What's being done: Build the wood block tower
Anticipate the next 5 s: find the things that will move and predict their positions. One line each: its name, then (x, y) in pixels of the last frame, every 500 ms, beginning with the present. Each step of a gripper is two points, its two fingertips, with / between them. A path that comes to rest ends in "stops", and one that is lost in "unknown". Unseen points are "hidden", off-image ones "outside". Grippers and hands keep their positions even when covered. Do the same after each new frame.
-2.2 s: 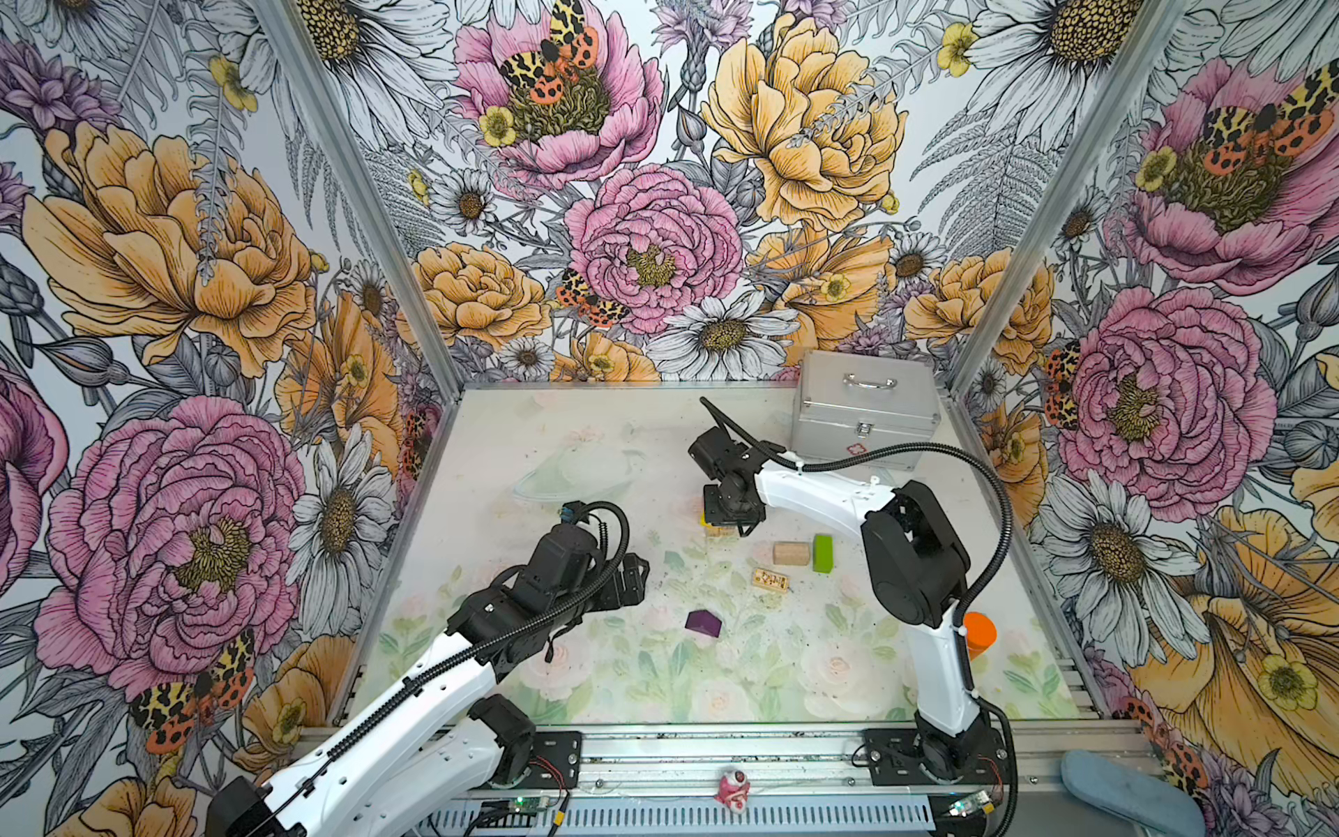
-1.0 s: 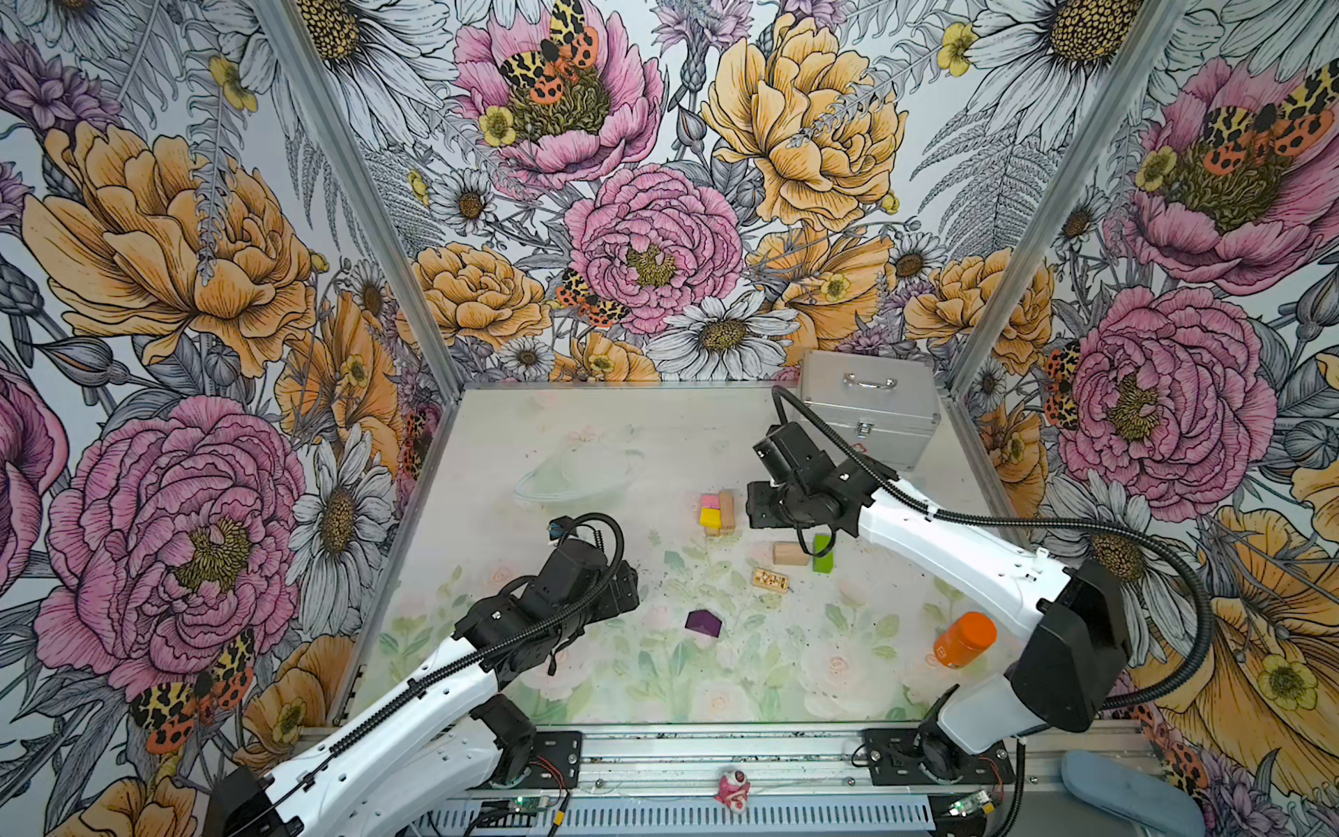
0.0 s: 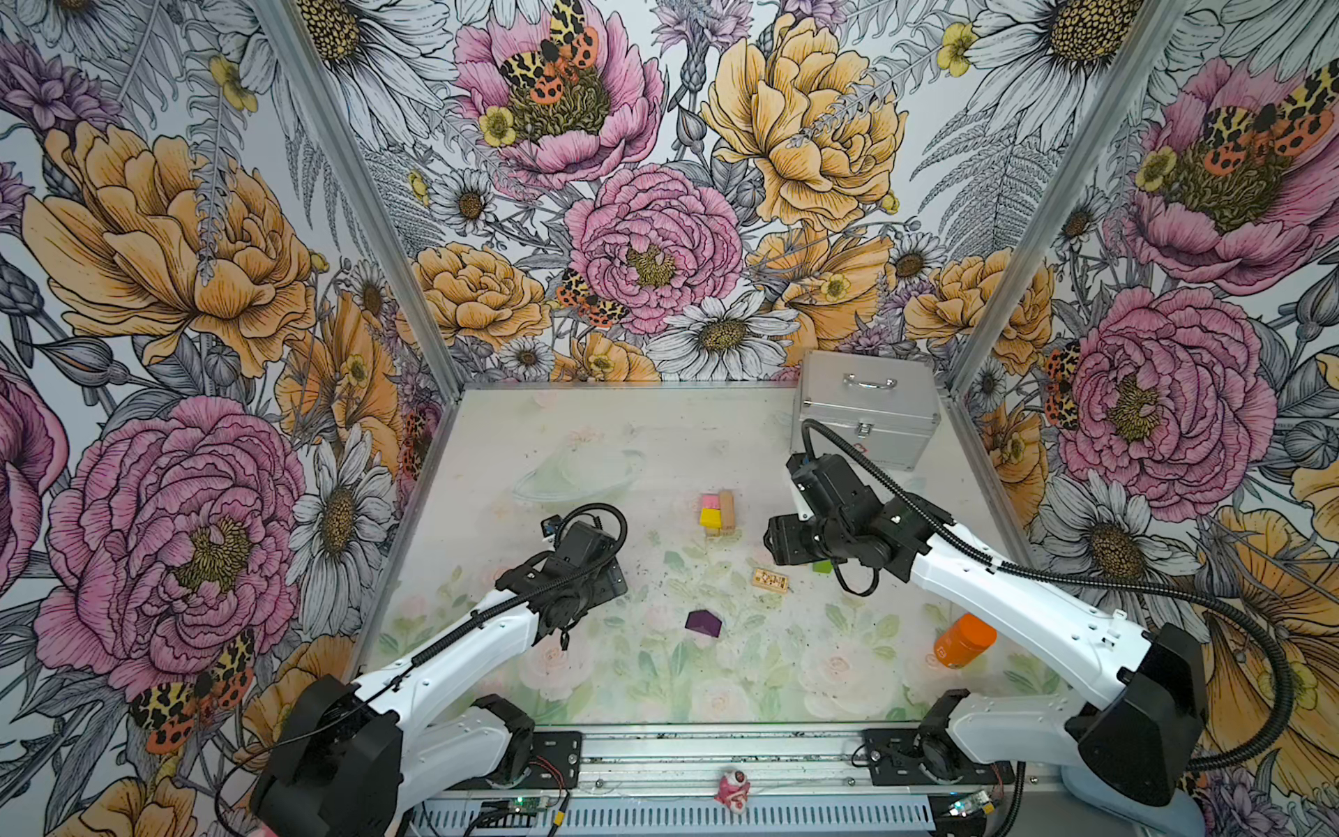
left gripper: (611, 565)/(623, 592) (609, 551)/(621, 579) (606, 545)/(618, 572) (606, 544)/(617, 568) (609, 544)/(619, 565) (618, 545)/(628, 566) (626, 549)/(635, 570) (637, 543)/(644, 565) (668, 516)/(673, 539) (690, 503)/(692, 529) (706, 496)/(706, 525)
right gripper: (770, 555)/(808, 555) (775, 556)/(812, 556) (781, 555)/(819, 555) (786, 556)/(823, 556) (789, 558)/(826, 558) (789, 561)/(826, 561) (789, 561)/(826, 561) (790, 560)/(828, 560) (798, 556)/(835, 556) (809, 551)/(846, 553) (819, 548)/(854, 552)

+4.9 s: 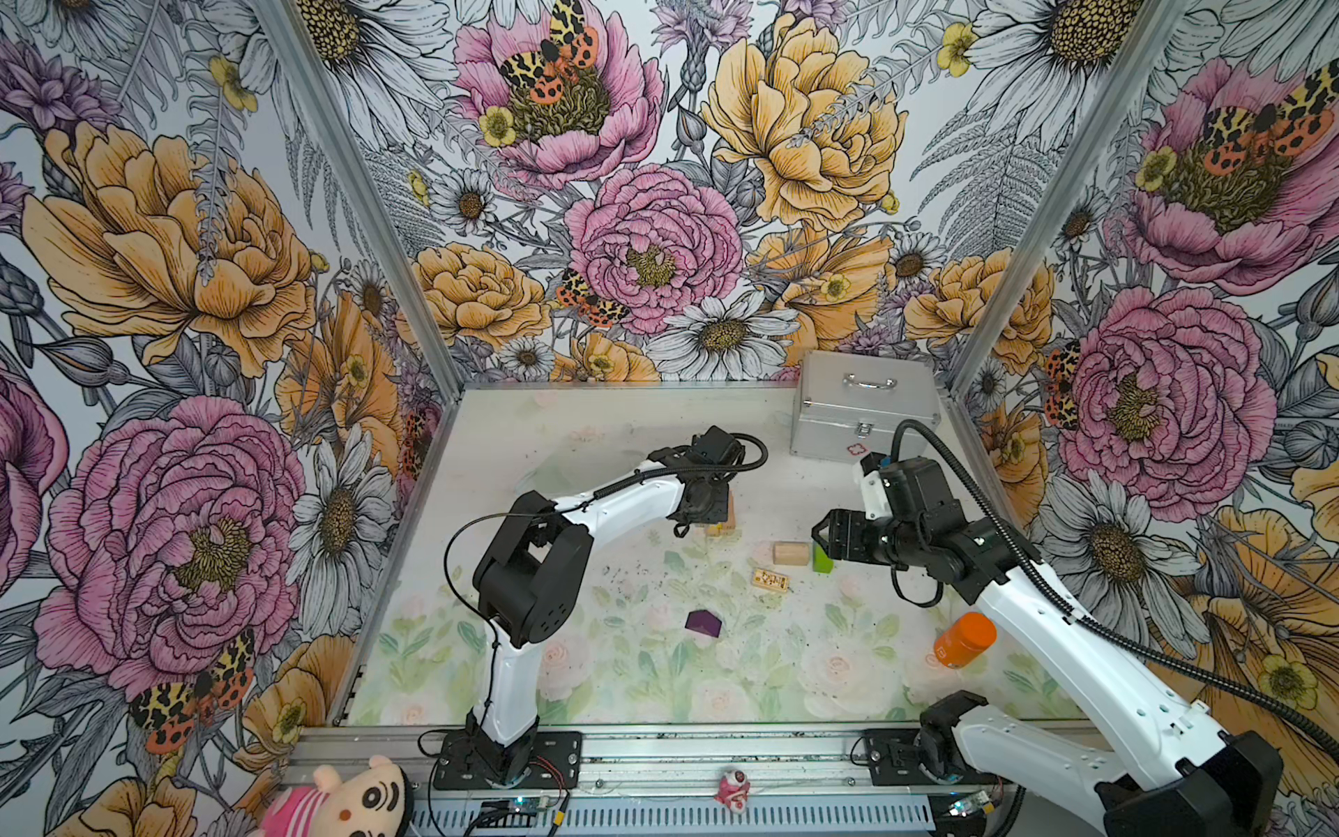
left gripper: (705, 496)/(705, 525) (711, 496)/(711, 525) (713, 496)/(713, 525) (713, 496)/(713, 525) (714, 495)/(714, 525) (708, 494)/(707, 530) (668, 518)/(667, 552) (637, 545)/(634, 579) (620, 551)/(616, 585) stops
right gripper: (818, 548)/(854, 552) (822, 546)/(858, 550) (824, 548)/(860, 552) (826, 548)/(862, 552) (826, 548)/(862, 552) (816, 548)/(852, 551) (764, 544)/(804, 545) (722, 535)/(763, 532) (703, 523)/(744, 519) stops

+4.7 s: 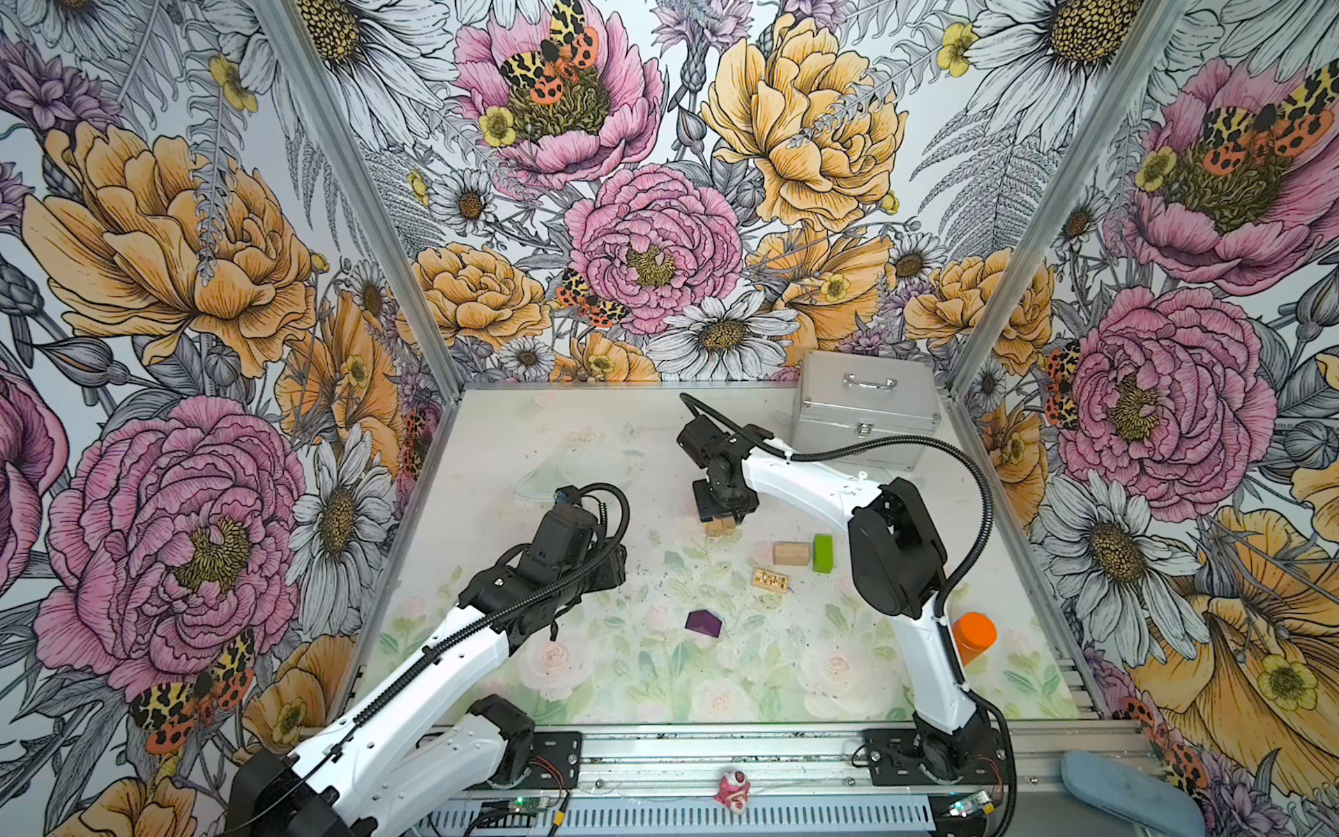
right gripper: (701, 517)/(741, 513) (701, 516)/(739, 513) (702, 515)/(738, 513) (703, 513)/(736, 511) (702, 508)/(735, 506) (701, 502)/(734, 500) (701, 502)/(734, 499) (701, 504)/(734, 502) (701, 507)/(734, 505) (711, 506)/(747, 505) (725, 501)/(764, 502)

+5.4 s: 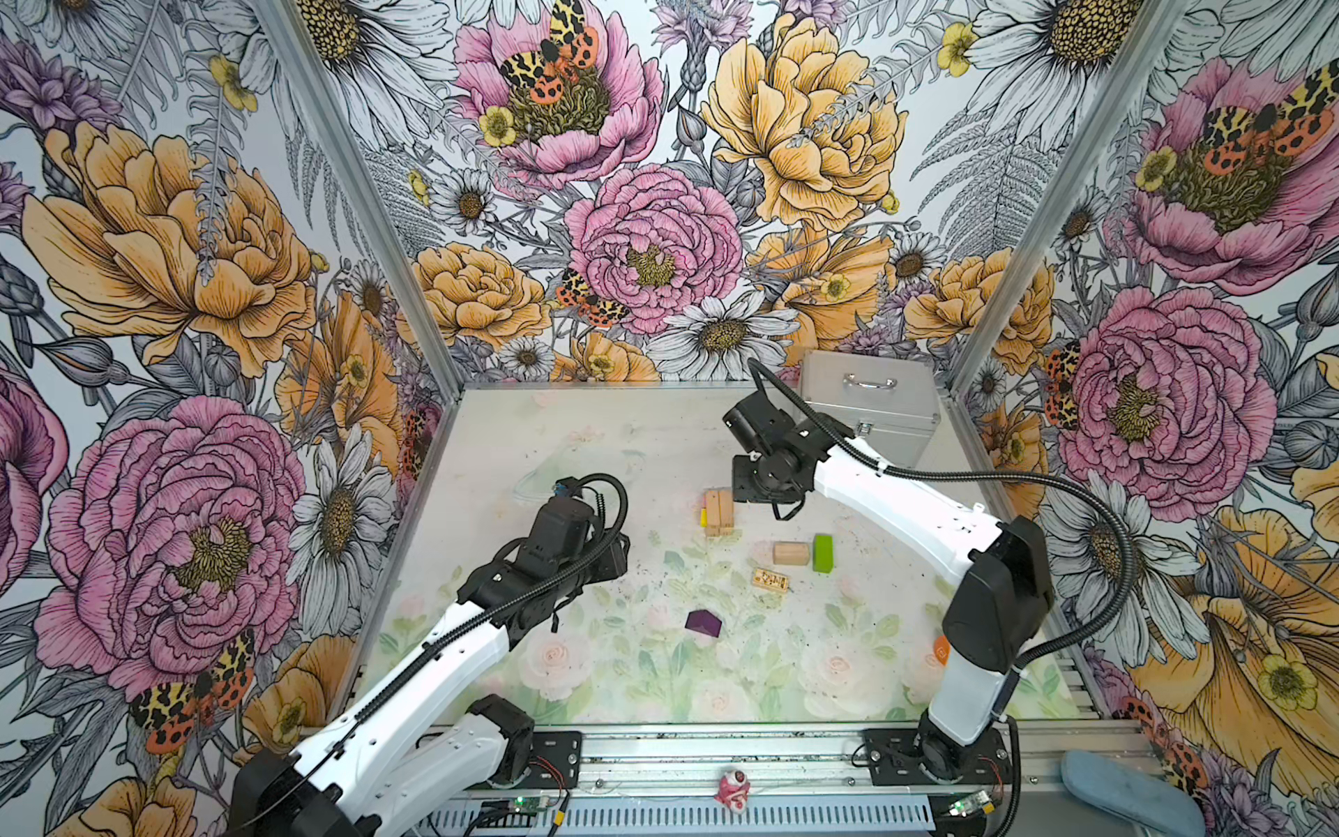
left gripper: (621, 542)/(617, 575) (673, 543)/(670, 578) (700, 559)/(697, 595) (697, 590)/(693, 628) (682, 590)/(676, 630) (665, 585)/(660, 625) (662, 584)/(658, 624) (665, 584)/(661, 624) stops
right gripper: (736, 498)/(778, 500) (791, 532)/(833, 536) (818, 554)/(860, 558) (814, 563)/(856, 565) (776, 557)/(818, 557) stops

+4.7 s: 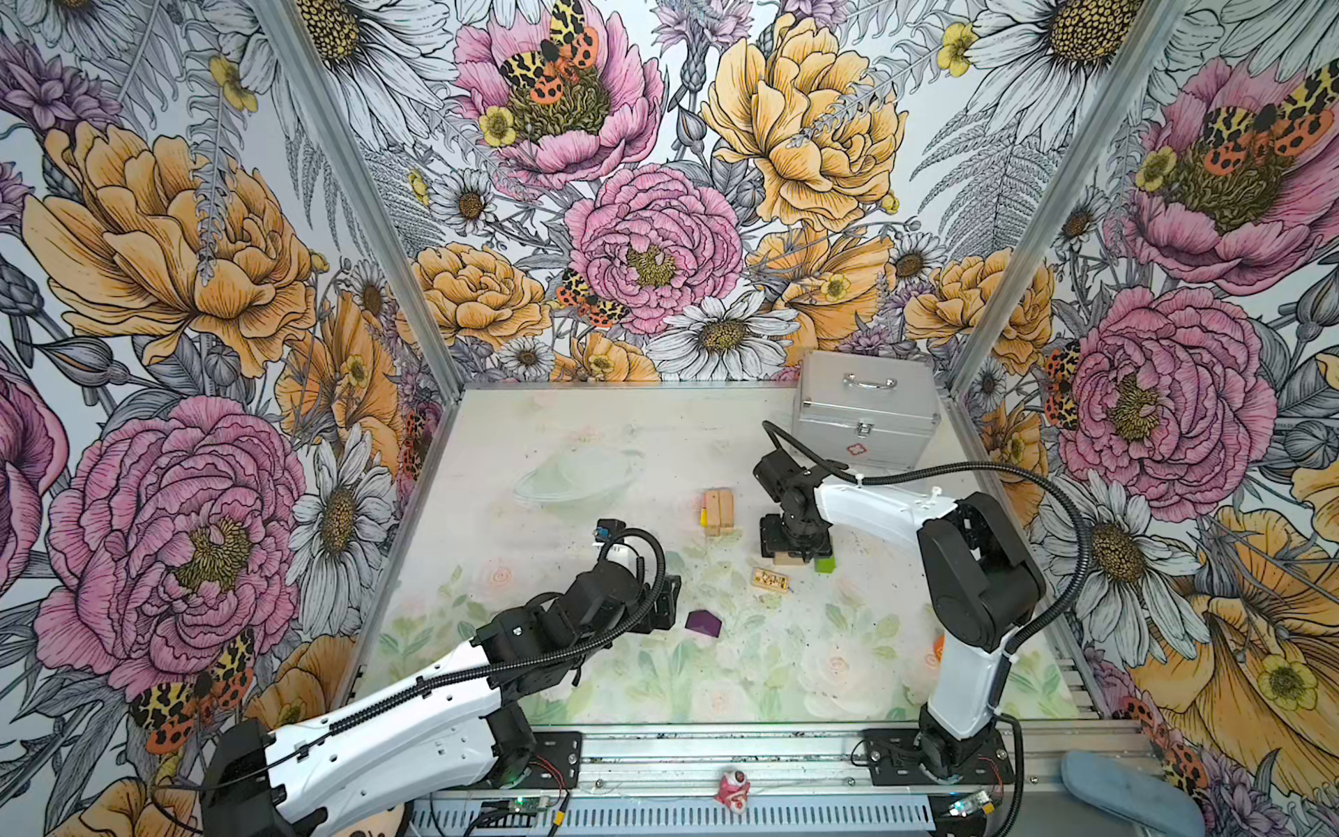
plain rectangular wood block: (791, 552) (790, 552) (789, 551) (787, 546) (772, 520) (745, 497) (728, 495) stops
left gripper: (676, 584)/(665, 626) (674, 584)/(664, 626) (673, 584)/(662, 626) (672, 584)/(661, 626) (665, 578)/(657, 620) (656, 571)/(646, 614) stops
right gripper: (766, 555)/(810, 555) (767, 553)/(809, 554) (769, 552)/(808, 553) (768, 546)/(806, 548) (754, 520)/(791, 522) (726, 497)/(764, 499) (710, 495)/(747, 496) stops

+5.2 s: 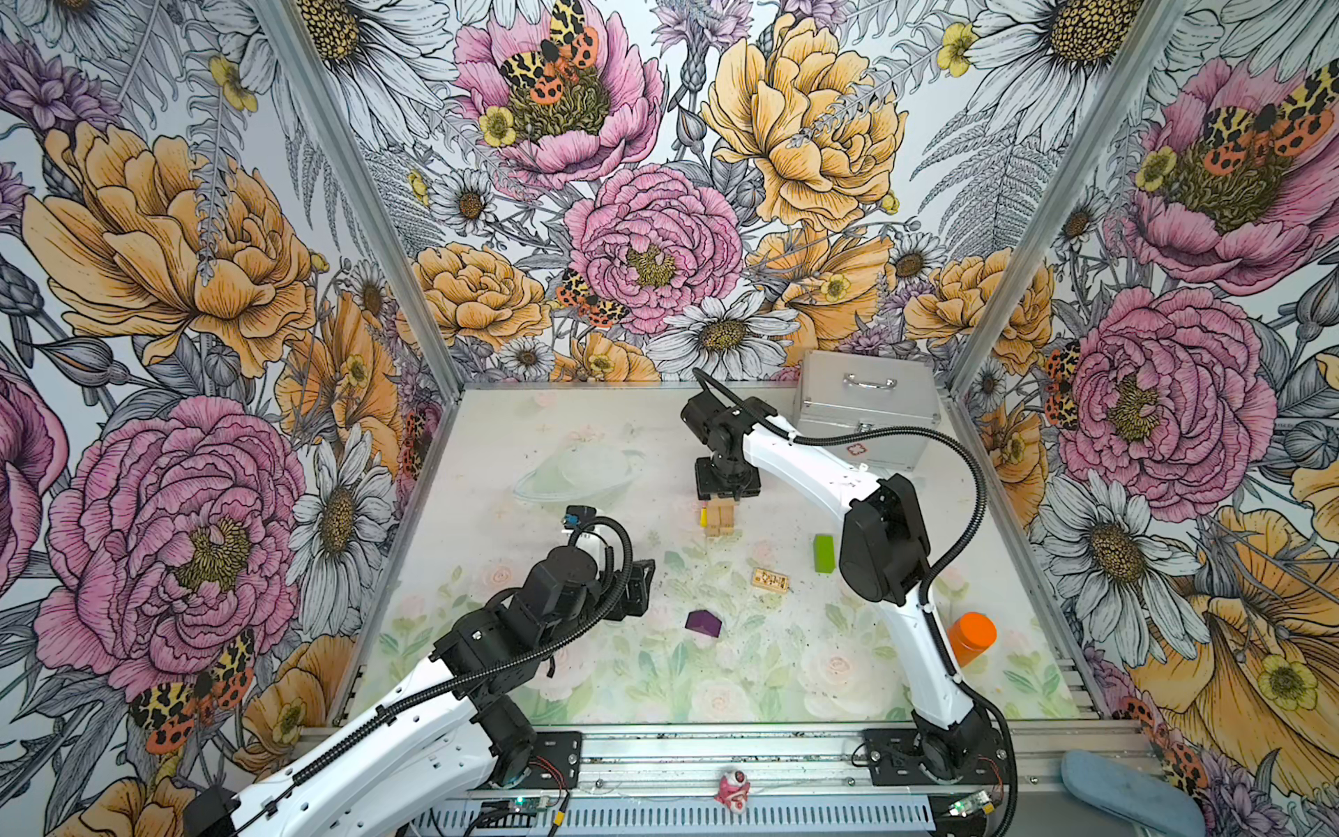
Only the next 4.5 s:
left gripper: (649, 565)/(638, 611) (649, 565)/(638, 611) (649, 565)/(638, 611) (649, 565)/(636, 611) (648, 565)/(636, 611) (647, 563)/(636, 611) (651, 569)/(649, 612) (664, 586)/(686, 615) (678, 603)/(724, 617) (652, 586)/(700, 601)
right gripper: (703, 496)/(741, 494) (703, 498)/(741, 496) (703, 498)/(741, 496) (701, 498)/(739, 496) (700, 498)/(739, 496) (696, 498)/(740, 496) (713, 510)/(760, 508) (769, 545)/(813, 546) (824, 580)/(866, 584) (812, 571)/(854, 575)

